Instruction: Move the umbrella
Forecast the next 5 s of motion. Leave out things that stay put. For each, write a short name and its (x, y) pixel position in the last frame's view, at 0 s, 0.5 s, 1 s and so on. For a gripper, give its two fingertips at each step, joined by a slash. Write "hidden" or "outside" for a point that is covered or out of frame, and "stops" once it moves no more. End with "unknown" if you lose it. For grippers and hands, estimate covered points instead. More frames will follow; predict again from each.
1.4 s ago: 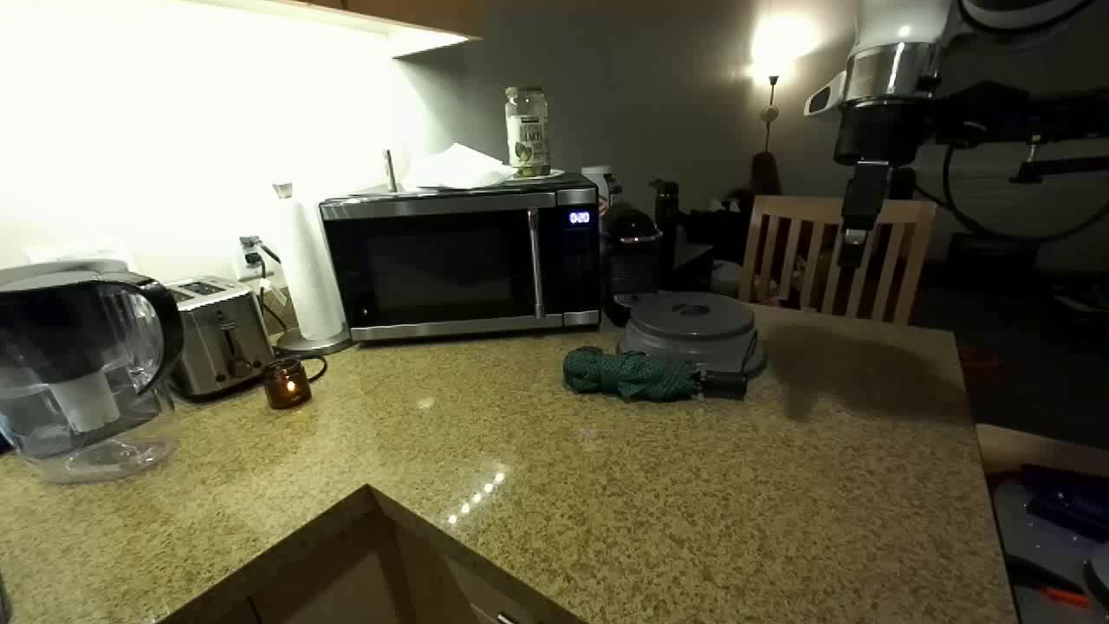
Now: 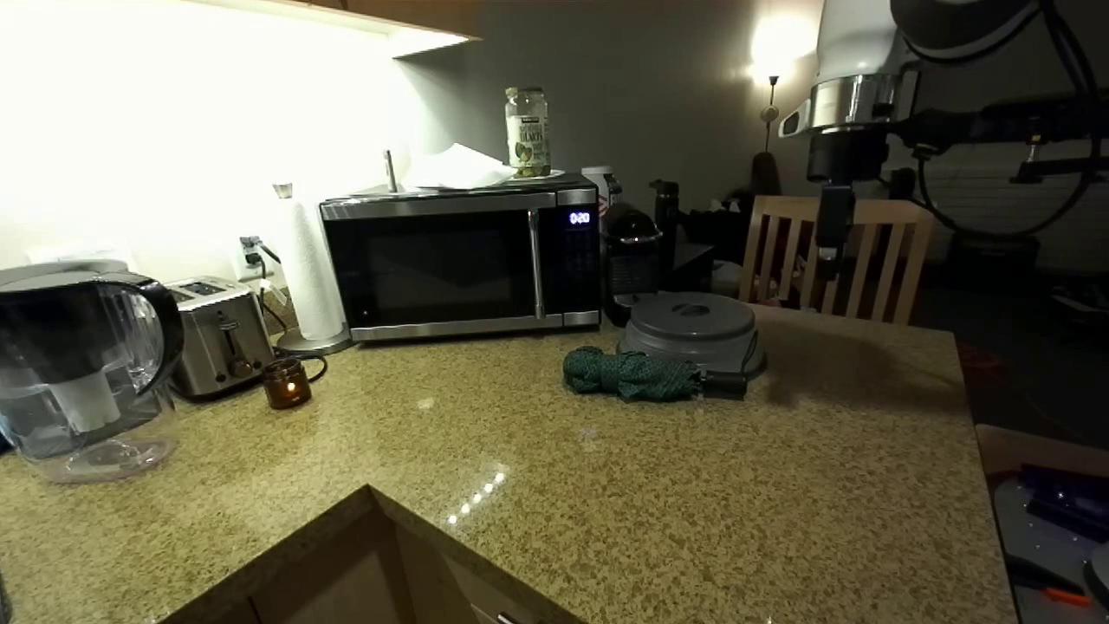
gripper: (832, 273)/(825, 281) (813, 268)/(806, 279) (803, 276)/(795, 289) (796, 296)/(787, 311) (783, 309)/(771, 324) (754, 309)/(742, 324) (754, 308)/(741, 323) (754, 308)/(741, 323) (752, 312)/(740, 328) (730, 340)/(719, 359) (694, 342)/(680, 361)

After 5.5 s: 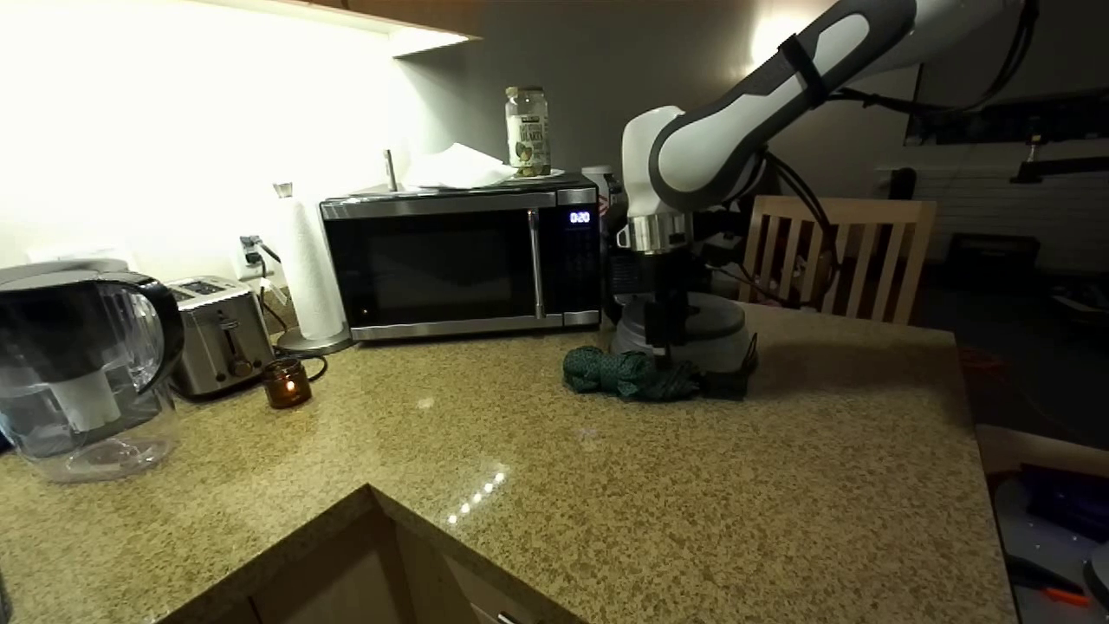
gripper: (680, 350)/(666, 370) (679, 358)/(663, 378) (679, 357)/(662, 377) (680, 345)/(659, 365) (685, 344)/(664, 365) (695, 353)/(675, 375) (699, 359)/(678, 382) (704, 364)/(679, 387) (704, 366)/(683, 383) (709, 365)/(686, 383) (709, 366)/(696, 377)

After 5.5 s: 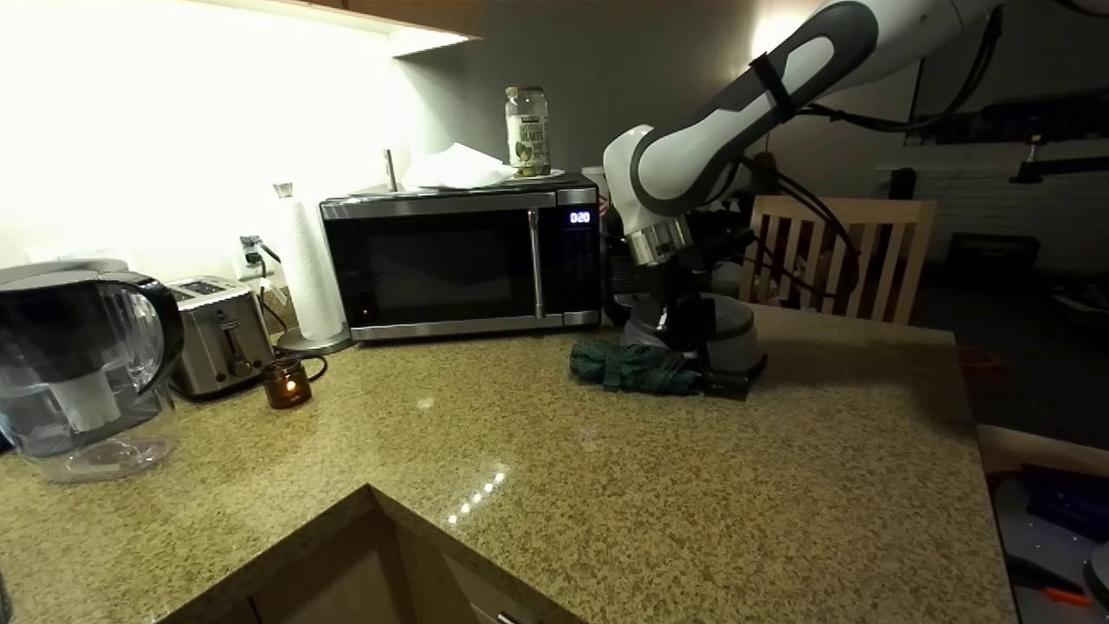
folded green umbrella: (653, 369) (656, 368) (659, 367) (653, 369) (645, 373) (632, 378) (618, 387) (602, 401) (596, 413) (594, 437) (622, 456)
gripper: (705, 368)/(703, 371) (708, 373)/(707, 374) (706, 369)/(705, 371) (701, 366)/(700, 368) (691, 368)/(690, 370) (680, 368)/(679, 370) (667, 374)/(666, 377) (652, 381)/(651, 383) (646, 387)/(646, 390) (648, 399)/(649, 402) (682, 406)/(683, 409)

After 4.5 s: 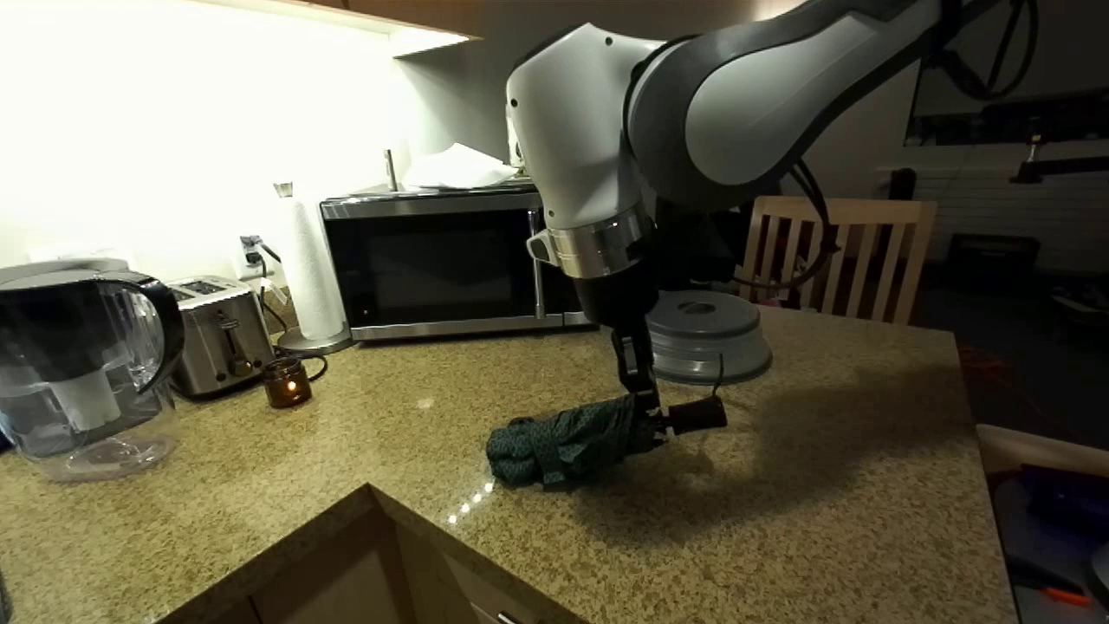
folded green umbrella: (594, 439) (625, 455) (674, 445) (699, 445) (705, 442) (705, 439) (705, 439) (713, 455) (719, 461) stops
gripper: (649, 399)/(650, 403) (686, 406)/(687, 409) (734, 395)/(735, 398) (758, 395)/(760, 397) (763, 386)/(764, 388) (762, 384)/(764, 387) (762, 384)/(764, 387) (760, 384)/(767, 393) (766, 412)/(802, 449) (760, 421)/(818, 473) (752, 415)/(801, 462)

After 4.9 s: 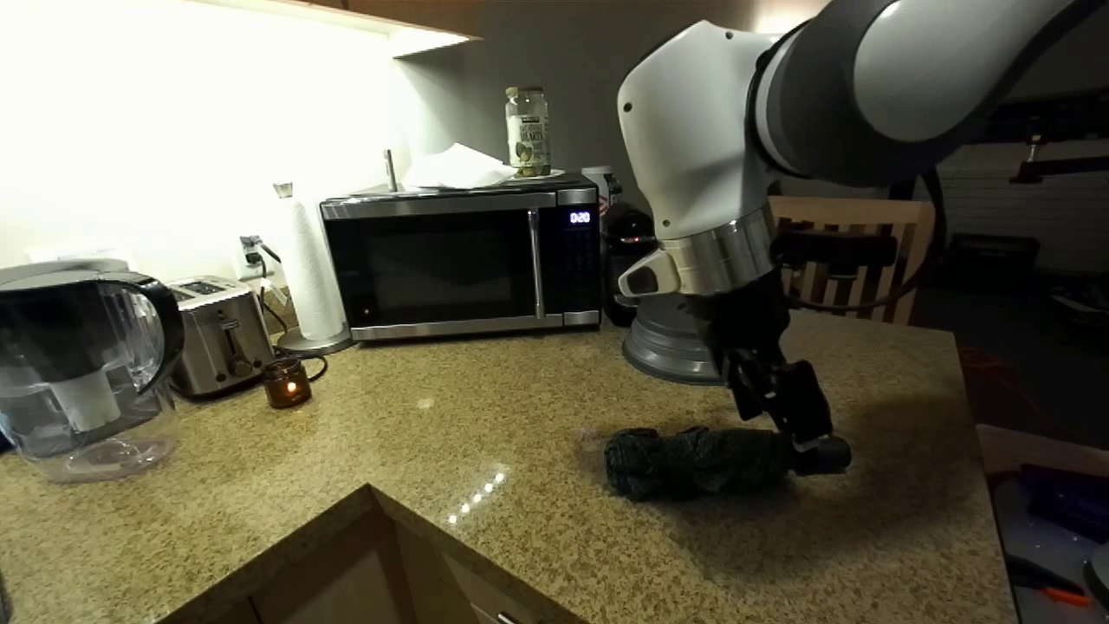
folded green umbrella: (719, 461) (719, 461) (719, 461) (717, 459) (718, 455) (722, 452) (737, 466) (762, 494) (787, 522) (809, 541) (832, 560)
gripper: (755, 417)/(805, 465) (726, 413)/(768, 462) (688, 414)/(723, 464) (695, 411)/(724, 458) (700, 422)/(727, 468) (716, 445)/(731, 475) (725, 449)/(736, 472) (744, 487)/(762, 515) (782, 512)/(809, 543) (814, 537)/(850, 571) (829, 547)/(871, 584)

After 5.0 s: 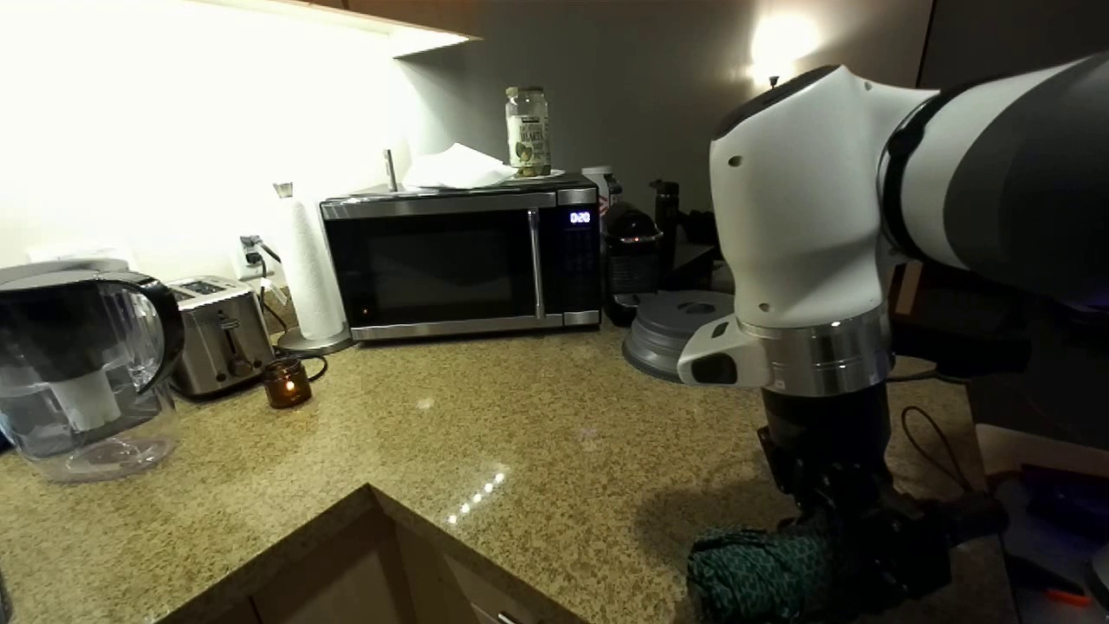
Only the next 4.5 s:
folded green umbrella: (832, 560) (845, 581) (840, 584) stops
gripper: (829, 547)/(871, 584) (841, 567)/(886, 607) (833, 572)/(878, 612) (834, 573)/(878, 614) (834, 575)/(878, 615) (834, 575)/(879, 616) (798, 532)/(876, 604) (725, 425)/(766, 477) (710, 380)/(719, 416) (709, 349)/(703, 378)

